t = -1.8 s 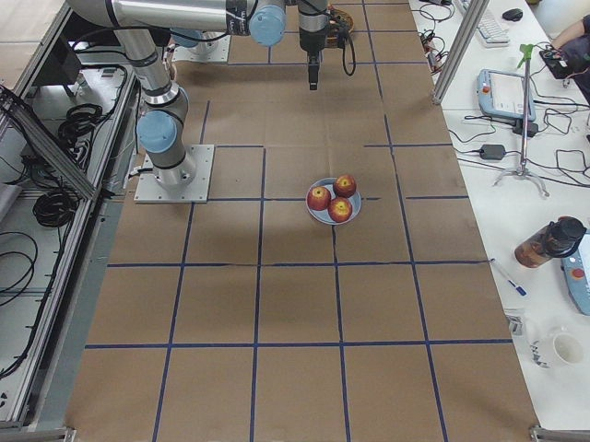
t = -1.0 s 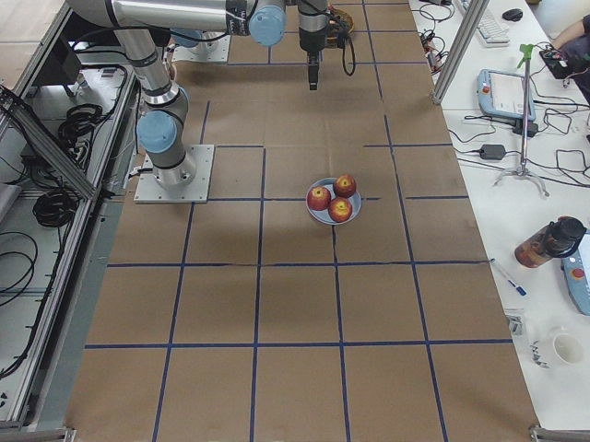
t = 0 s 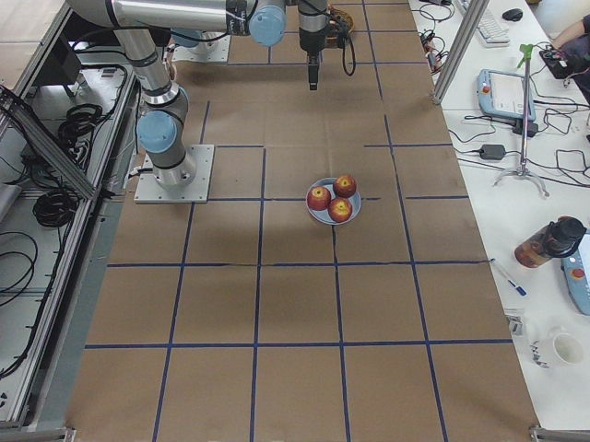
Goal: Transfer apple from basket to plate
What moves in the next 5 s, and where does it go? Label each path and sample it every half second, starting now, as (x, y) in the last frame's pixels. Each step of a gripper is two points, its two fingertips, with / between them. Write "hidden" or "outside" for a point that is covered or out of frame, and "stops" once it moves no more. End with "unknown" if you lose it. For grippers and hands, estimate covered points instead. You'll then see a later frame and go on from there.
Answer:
red-yellow apple: hidden hidden hidden hidden hidden hidden hidden hidden (334, 79) (334, 89) (333, 92)
right gripper: outside outside outside outside (327, 27)/(327, 19) (329, 28)/(330, 21) (332, 29)/(333, 22) (332, 49)/(334, 41) (332, 81)/(335, 74) (332, 94)/(336, 86) (331, 96)/(335, 88)

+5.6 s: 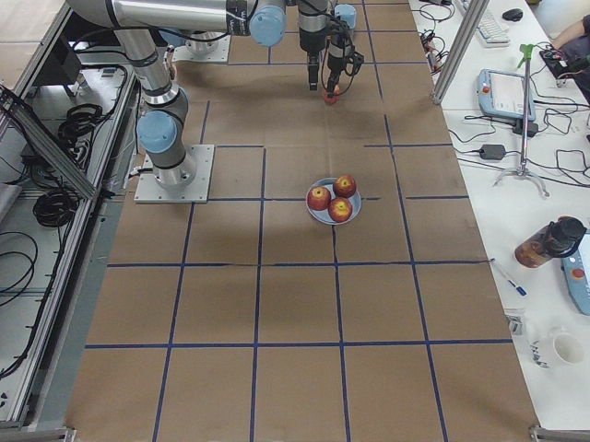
left gripper: (313, 89)/(313, 77) (314, 88)/(314, 76) (315, 86)/(315, 74) (320, 79)/(319, 67) (325, 72)/(324, 60) (328, 83)/(327, 71) (331, 93)/(330, 81) (331, 96)/(330, 86) (331, 98)/(331, 89) (334, 96)/(334, 87) (339, 91)/(339, 82)

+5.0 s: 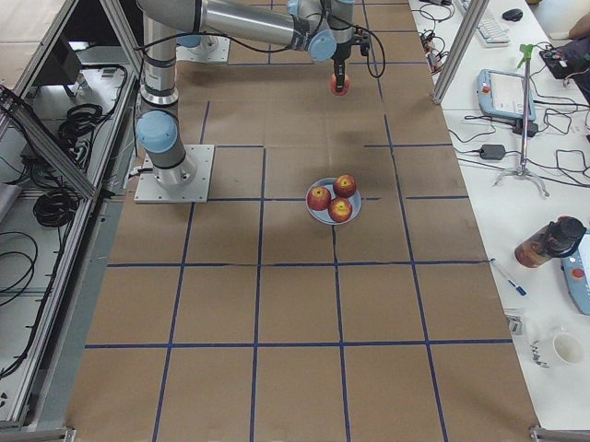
red-yellow apple: (339, 85) (344, 110) (341, 138) (336, 168) (333, 186) stops
left gripper: (339, 91)/(339, 82) (345, 116)/(343, 107) (342, 145)/(339, 136) (339, 174)/(333, 166) (338, 193)/(331, 184) (343, 193)/(334, 182) (348, 193)/(336, 180) (344, 166)/(334, 151) (335, 133)/(329, 118) (327, 115)/(323, 102) (319, 98)/(318, 85)

